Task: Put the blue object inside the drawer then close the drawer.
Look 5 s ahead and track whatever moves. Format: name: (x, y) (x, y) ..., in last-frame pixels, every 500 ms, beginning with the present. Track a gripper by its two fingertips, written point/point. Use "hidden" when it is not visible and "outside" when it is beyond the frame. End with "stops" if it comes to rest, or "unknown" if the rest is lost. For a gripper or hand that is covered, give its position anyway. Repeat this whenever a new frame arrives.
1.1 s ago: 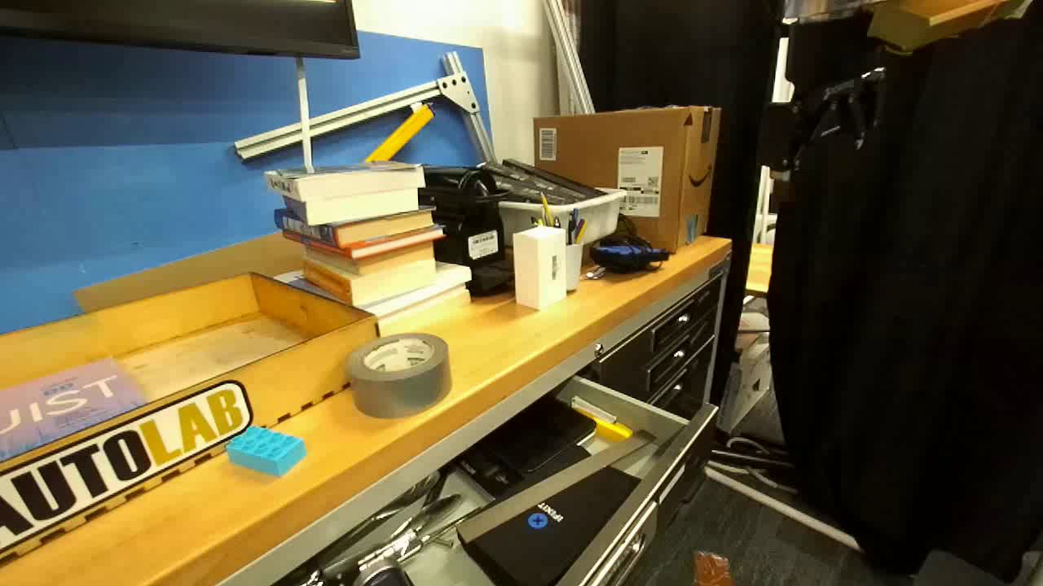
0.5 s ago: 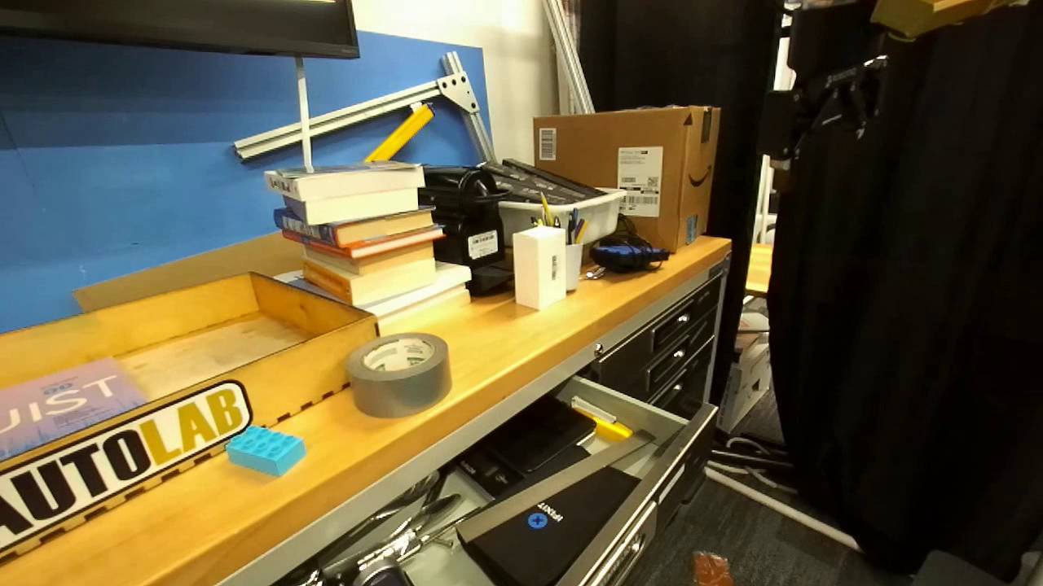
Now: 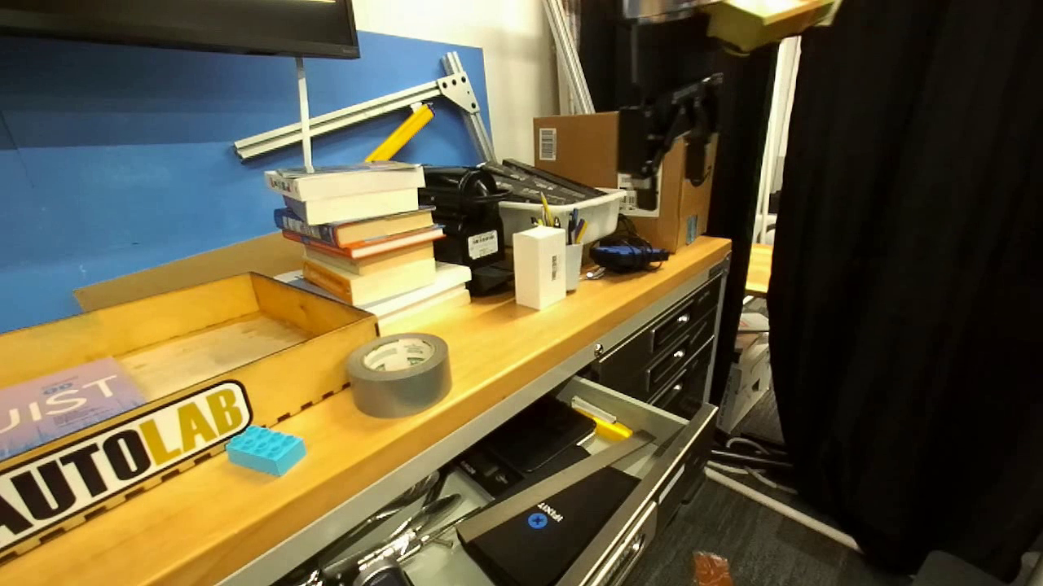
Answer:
blue toy brick: (266, 449) (266, 449) (266, 449) (270, 445) (276, 437) (283, 429) (331, 416) (399, 400) (508, 392) (594, 407) (609, 434)
gripper: (693, 178)/(651, 208) (516, 287)/(470, 328) (401, 368)/(330, 423) (327, 408)/(235, 465) (288, 435)/(208, 483) (291, 418)/(260, 435) (338, 393)/(311, 407) (402, 382)/(376, 397) (516, 362)/(497, 378) (623, 396)/(608, 411) (622, 407)/(595, 425)

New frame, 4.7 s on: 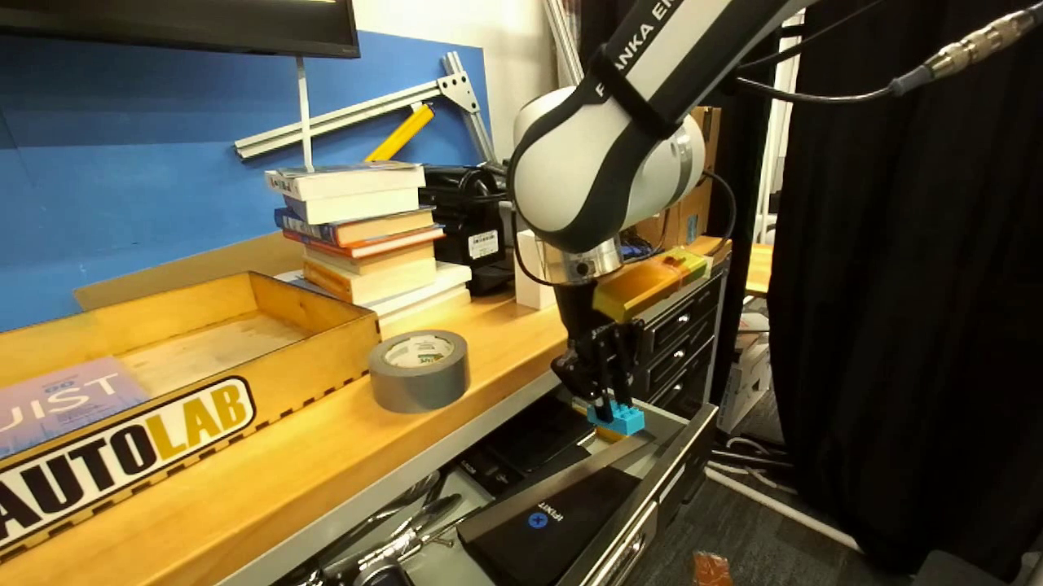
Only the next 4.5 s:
blue toy brick: (616, 418) (603, 447) (595, 464) (595, 464) (586, 459) (561, 444) (535, 429) hidden hidden hidden
metal tool drawer: (518, 501) (518, 501) (518, 501) (518, 501) (509, 496) (486, 486) (463, 479) (447, 477) (437, 475) (437, 475)
gripper: (624, 406)/(608, 419) (652, 384)/(613, 411) (739, 400)/(700, 434) (722, 456)/(688, 488) (701, 460)/(669, 494) (661, 441)/(632, 482) (625, 427)/(594, 469) (593, 410)/(558, 454) (569, 394)/(531, 439) (577, 358)/(535, 397)

